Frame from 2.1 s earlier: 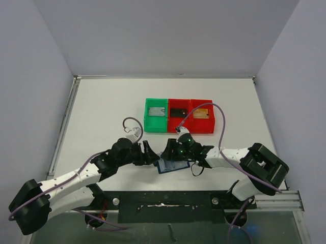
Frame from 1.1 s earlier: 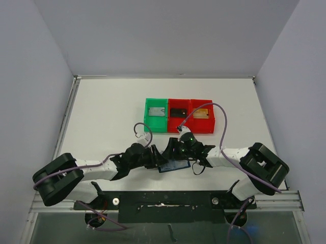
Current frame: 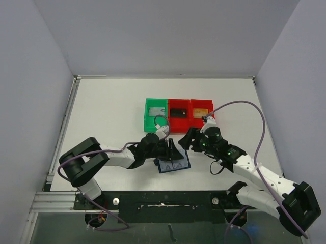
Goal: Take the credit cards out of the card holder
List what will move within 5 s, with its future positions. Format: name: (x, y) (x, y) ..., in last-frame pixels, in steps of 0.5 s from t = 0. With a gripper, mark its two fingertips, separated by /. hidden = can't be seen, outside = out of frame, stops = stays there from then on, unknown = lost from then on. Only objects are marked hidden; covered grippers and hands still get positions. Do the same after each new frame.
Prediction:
robot's left gripper: (180, 157)/(184, 157) (162, 143)/(168, 142) (164, 153)/(170, 152) (170, 155)/(175, 153) (171, 158)/(176, 157) (172, 160)/(175, 159) (174, 160)/(174, 160) (171, 162)/(171, 162) (170, 163)/(170, 163) stops
robot's right gripper: (179, 142)/(189, 143) (182, 143)/(190, 146) (184, 149)/(188, 149) (181, 153)/(184, 153) (180, 155)/(183, 156) (179, 157)/(181, 157) (179, 157)/(181, 157) (180, 158)/(182, 158) (178, 158)/(180, 159) (175, 160)/(177, 161) (175, 160)/(177, 161)

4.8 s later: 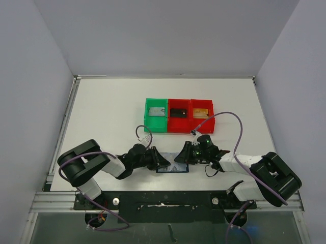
silver credit card: (175, 162) (175, 162) (171, 160) (160, 153) (157, 150) (158, 149) (159, 150) (158, 153) (165, 154) (170, 153) (168, 140)
robot's left gripper: (169, 164)/(170, 164) (171, 163)/(171, 163) (168, 162)/(168, 162) (157, 156)/(157, 156) (154, 151)/(154, 151) (157, 151)/(157, 151) (157, 152)/(157, 152) (154, 154)/(159, 155) (140, 156)/(148, 155) (133, 157)/(143, 155) (127, 153)/(139, 150)
robot's right gripper: (175, 160)/(177, 161) (175, 160)/(177, 161) (176, 160)/(179, 160) (176, 148)/(184, 147) (172, 148)/(178, 145) (163, 149)/(165, 147) (162, 151)/(162, 151) (161, 154)/(161, 154) (168, 155)/(168, 155) (172, 156)/(172, 156) (170, 140)/(170, 140)

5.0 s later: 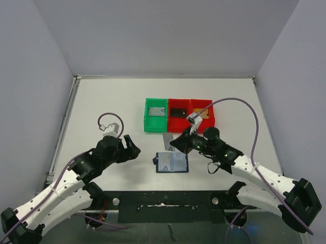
silver credit card: (169, 142) (160, 114) (157, 114) (155, 118) (157, 119) hidden hidden hidden hidden (158, 118) (158, 118)
robot's left gripper: (127, 153)/(140, 150) (115, 140)/(125, 133) (111, 121)/(119, 115) (113, 122)/(122, 117) (114, 125)/(123, 120) (111, 124)/(120, 119) (99, 122)/(110, 117) (99, 123)/(109, 117) (106, 123)/(115, 118) (124, 137)/(130, 133) (146, 149)/(152, 148)
robot's right gripper: (170, 142)/(170, 142) (161, 114)/(161, 114) (158, 117)/(158, 117) (158, 125)/(158, 125) (161, 116)/(161, 116) (159, 112)/(159, 112) (159, 114)/(159, 114) (158, 120)/(159, 114) (155, 114)/(159, 104) (177, 116)/(190, 116) (176, 138)/(182, 140)

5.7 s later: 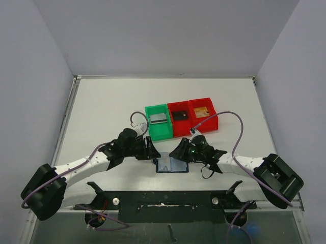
silver credit card: (165, 162) (165, 162) (165, 162) (166, 162) (167, 162) (171, 162) (173, 163) (169, 163) stops
robot's left gripper: (155, 156)/(160, 156) (161, 158)/(164, 158) (159, 165)/(160, 165) (160, 165)/(161, 165) (160, 165)/(160, 165) (160, 165)/(160, 165) (159, 164)/(160, 164) (159, 162)/(162, 163) (165, 162)/(166, 162) stops
robot's right gripper: (170, 155)/(173, 157) (170, 160)/(171, 161) (169, 161)/(171, 162) (169, 161)/(171, 162) (171, 160)/(171, 160) (175, 160)/(175, 160) (177, 161)/(177, 161) (173, 161)/(173, 161) stops

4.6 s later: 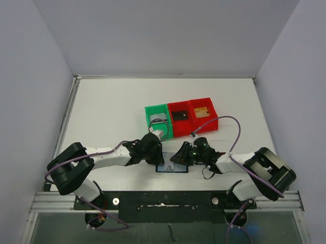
silver credit card: (169, 162) (169, 162) (169, 162) (169, 162) (168, 162) (168, 162) (169, 162) (170, 161) (176, 150) (179, 142) (181, 136)
robot's left gripper: (164, 163)/(164, 163) (163, 163)/(163, 163) (163, 163)/(163, 163) (163, 163)/(163, 163) (163, 163)/(163, 163) (163, 163)/(163, 163) (162, 163)/(163, 163) (162, 164)/(162, 164) (159, 164)/(160, 164) (153, 155)/(158, 155) (116, 128)/(129, 125)
robot's right gripper: (171, 160)/(173, 160) (171, 160)/(171, 160) (173, 160)/(174, 160) (171, 160)/(172, 161) (169, 161)/(171, 162) (169, 162)/(170, 163) (170, 163)/(171, 163) (172, 162)/(172, 162) (177, 151)/(177, 151) (180, 143)/(180, 143) (183, 138)/(183, 138)

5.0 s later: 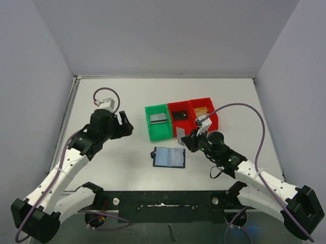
silver credit card: (181, 136) (183, 133) hidden hidden hidden hidden hidden hidden (158, 118) stops
robot's left gripper: (120, 130)/(133, 127) (104, 135)/(117, 132) (103, 133)/(117, 131) stops
robot's right gripper: (182, 138)/(182, 138) (180, 128)/(180, 128) (164, 117)/(164, 117) (160, 118)/(160, 118) (158, 116)/(158, 116) (158, 116)/(158, 116) (158, 119)/(158, 115) (159, 119)/(160, 115) (156, 117)/(158, 114) (156, 118)/(156, 118) (156, 125)/(157, 125)

